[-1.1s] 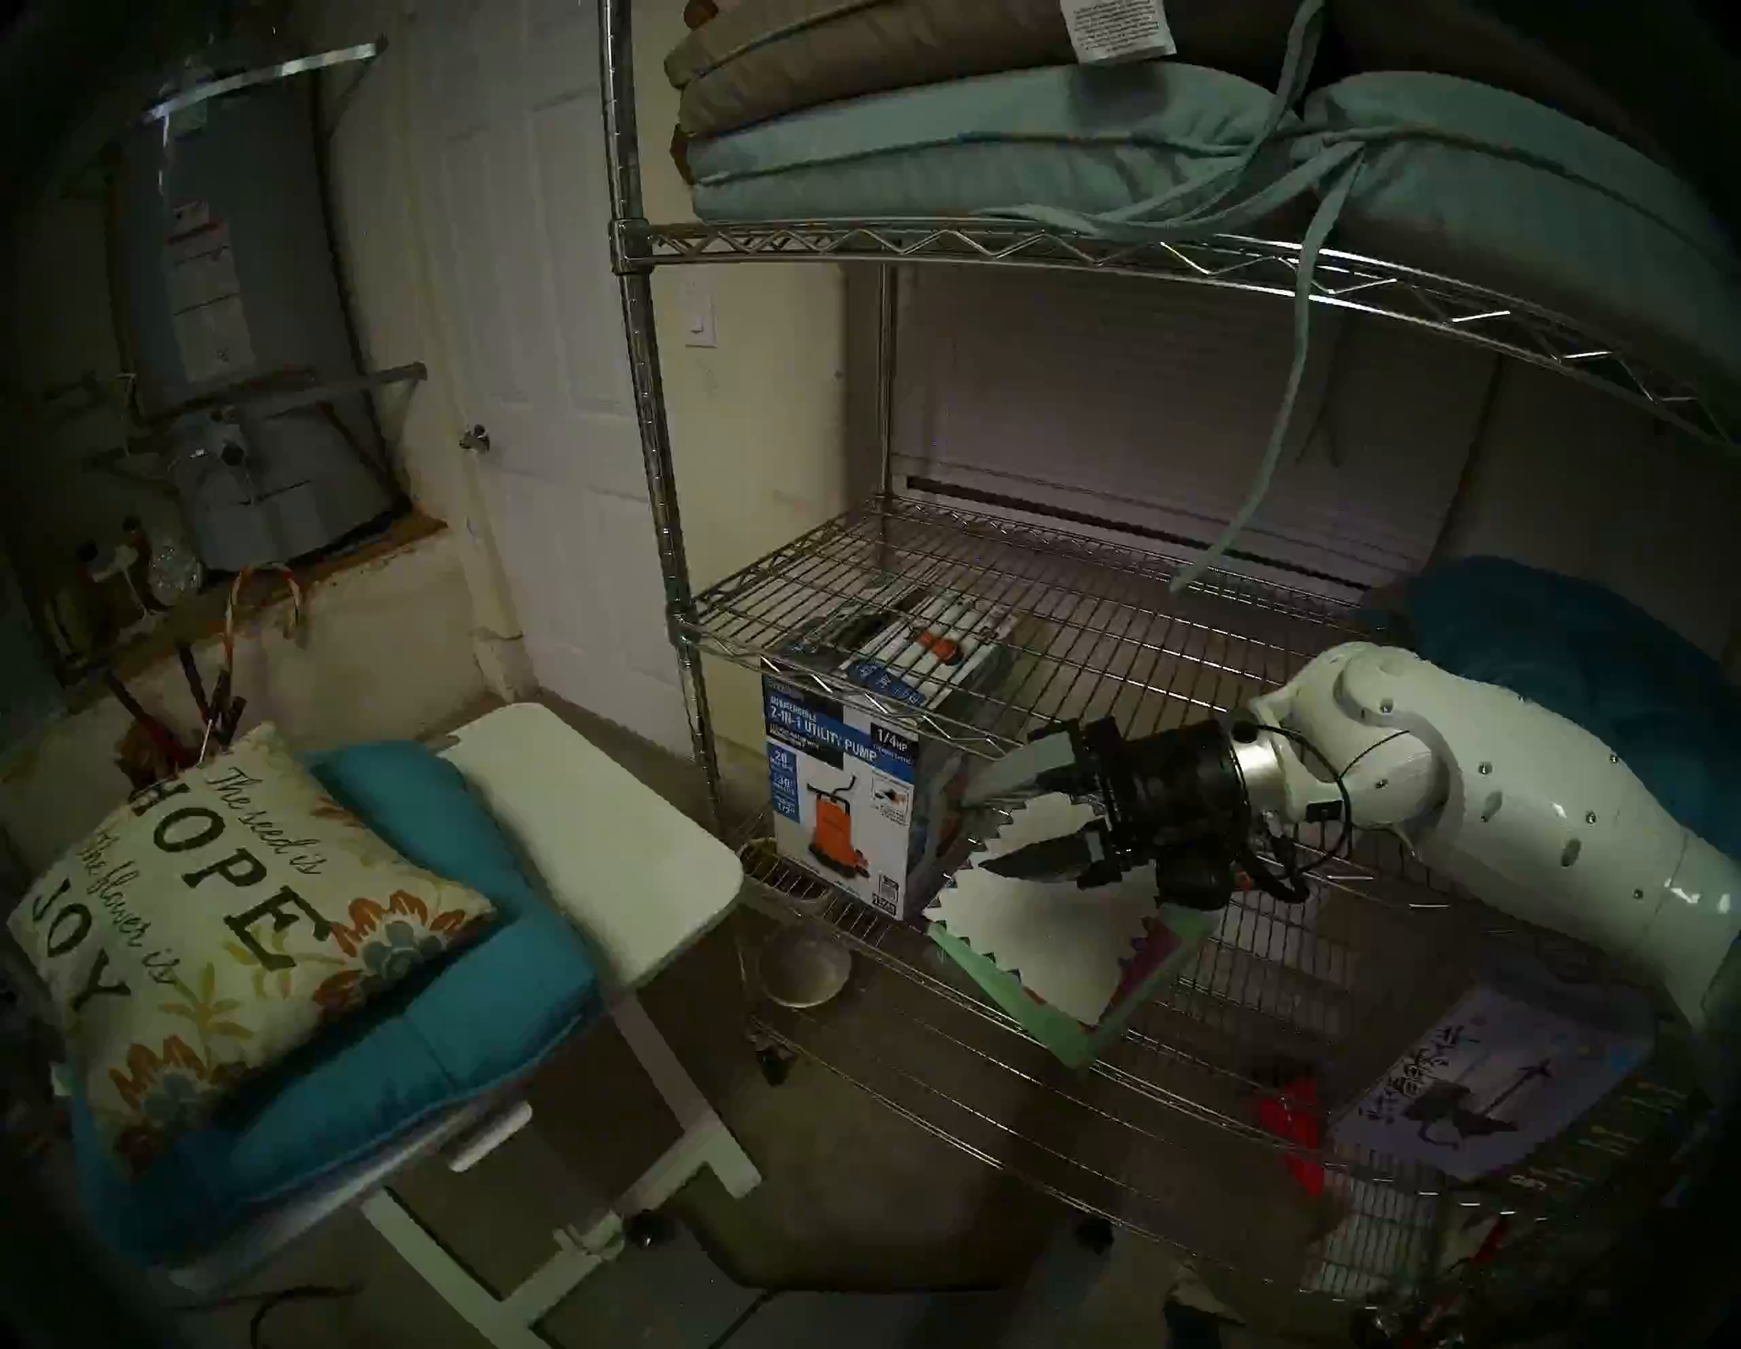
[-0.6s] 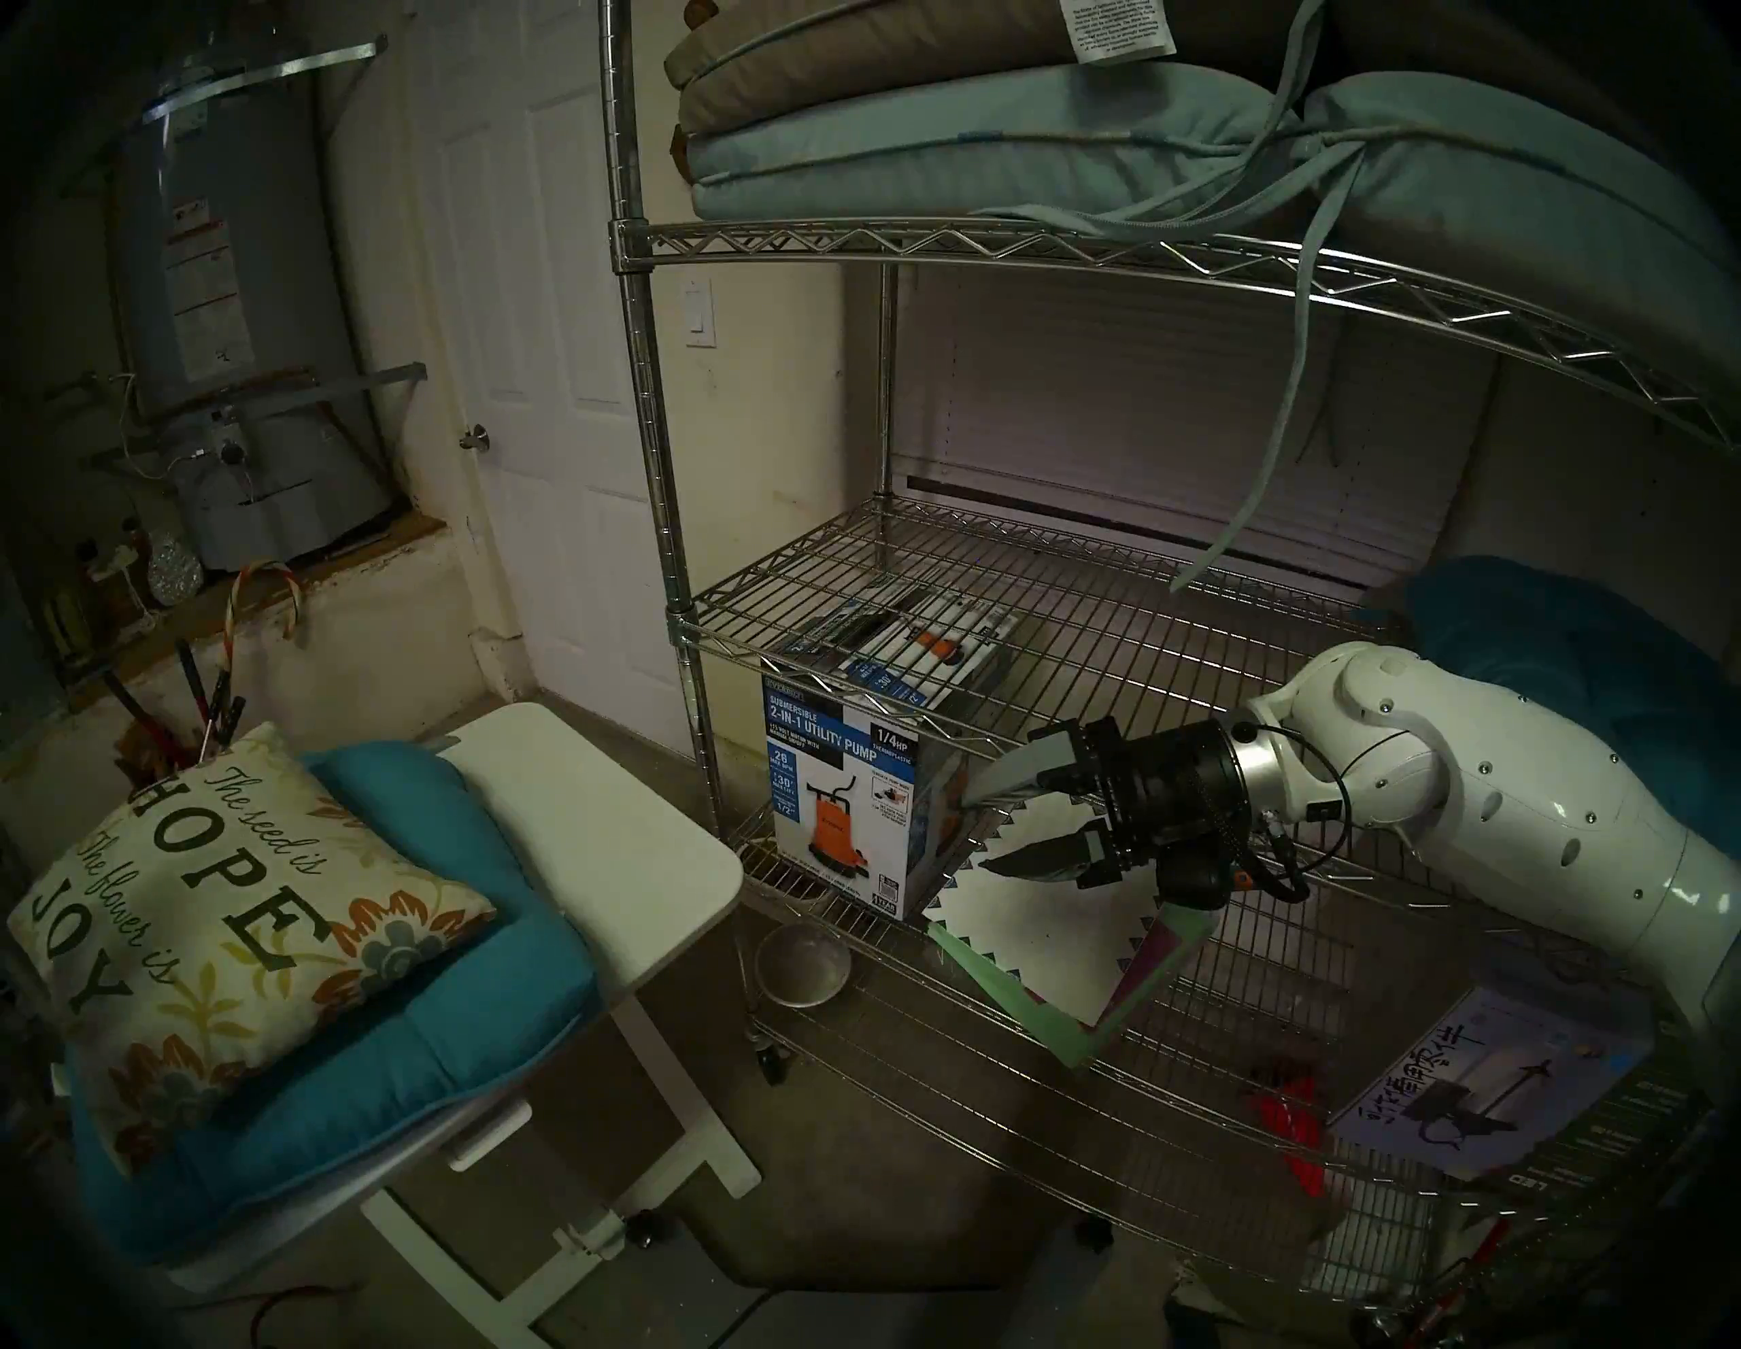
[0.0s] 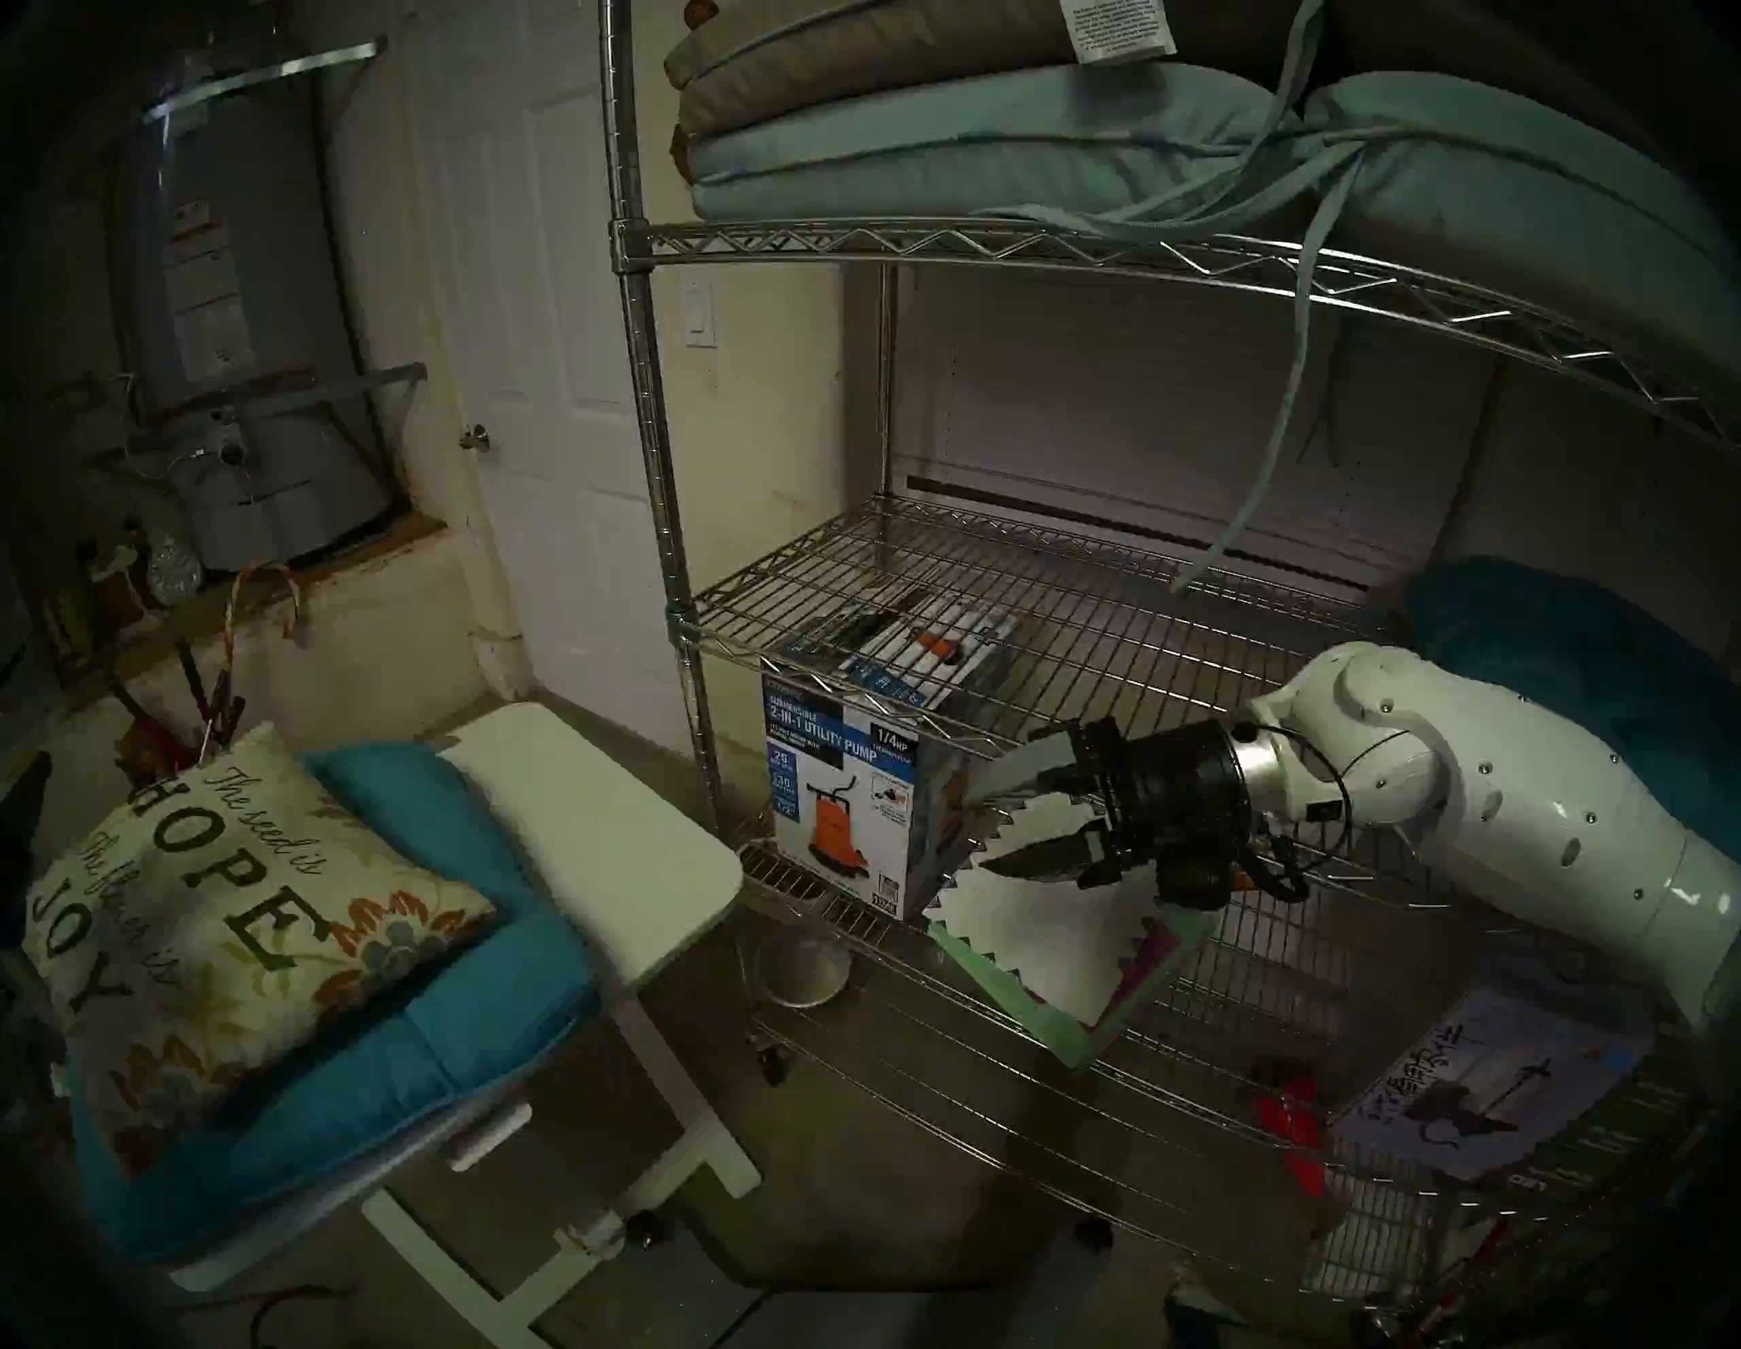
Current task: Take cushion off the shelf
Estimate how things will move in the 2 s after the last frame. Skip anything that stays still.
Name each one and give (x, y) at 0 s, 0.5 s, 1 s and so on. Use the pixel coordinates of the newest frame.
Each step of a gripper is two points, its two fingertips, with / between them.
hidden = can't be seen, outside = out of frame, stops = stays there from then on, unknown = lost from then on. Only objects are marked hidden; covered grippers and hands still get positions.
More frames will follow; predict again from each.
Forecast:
robot's left gripper: outside (119, 584)/(118, 679) (194, 568)/(198, 663) (304, 537)/(301, 629) (395, 507)/(385, 595)

